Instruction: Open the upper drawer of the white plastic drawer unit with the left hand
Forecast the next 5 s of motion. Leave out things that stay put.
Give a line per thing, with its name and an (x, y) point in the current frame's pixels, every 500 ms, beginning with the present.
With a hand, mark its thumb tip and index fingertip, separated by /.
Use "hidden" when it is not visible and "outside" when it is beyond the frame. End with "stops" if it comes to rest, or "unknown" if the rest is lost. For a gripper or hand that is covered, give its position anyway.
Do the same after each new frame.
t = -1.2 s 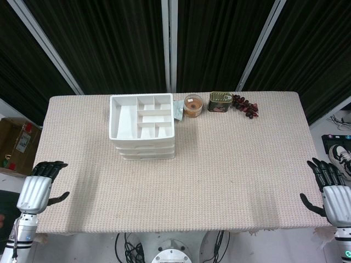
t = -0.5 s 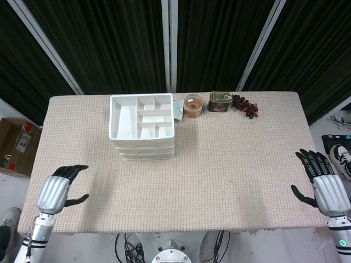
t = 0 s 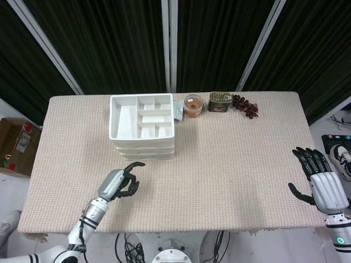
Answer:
white plastic drawer unit: (143, 126) (143, 126) (143, 126) (144, 125) (144, 126) (143, 126) (143, 126) (143, 126) (144, 126) (147, 132) (147, 131)
translucent upper drawer: (144, 130) (144, 130) (144, 130) (145, 129) (145, 130) (144, 136) (144, 136) (144, 137) (145, 143) (148, 156) (148, 161)
black car key: hidden hidden hidden hidden hidden (154, 141) (154, 141) (154, 142) (155, 147) (157, 159) (158, 163)
small red cap: hidden hidden hidden hidden hidden hidden hidden hidden (168, 141) (171, 154) (171, 157)
left robot hand: (138, 182)/(145, 164) (146, 171)/(149, 149) (150, 166)/(153, 146) (153, 164)/(155, 145) (151, 163)/(156, 147) (146, 173)/(154, 163) (133, 175)/(138, 157) (132, 162)/(137, 145) (135, 167)/(140, 157) (135, 181)/(141, 172) (133, 189)/(140, 174)
right robot hand: (289, 184)/(293, 151) (289, 185)/(292, 152) (293, 186)/(297, 153) (295, 187)/(300, 153) (293, 187)/(299, 153) (291, 186)/(295, 153) (293, 184)/(298, 150) (297, 185)/(302, 151) stops

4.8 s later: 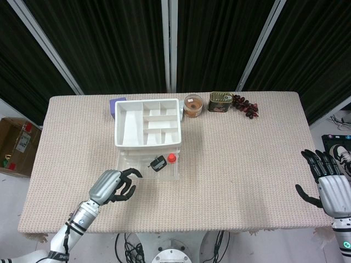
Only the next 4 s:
black car key: (158, 163) (158, 163) (158, 163) (158, 163) (158, 163) (158, 162) (154, 158) (159, 184) (167, 204)
left robot hand: (135, 186)/(141, 177) (130, 193)/(138, 169) (132, 175)/(144, 159) (145, 167)/(159, 155) (154, 168)/(166, 158) (157, 165)/(167, 158) (154, 161)/(164, 156) (159, 187)/(168, 184) (168, 208)/(176, 206)
right robot hand: (296, 185)/(302, 152) (299, 185)/(305, 151) (304, 185)/(310, 150) (308, 186)/(316, 151) (309, 186)/(318, 152) (310, 187)/(318, 152) (309, 186)/(317, 152) (305, 187)/(313, 153) (305, 188)/(312, 153)

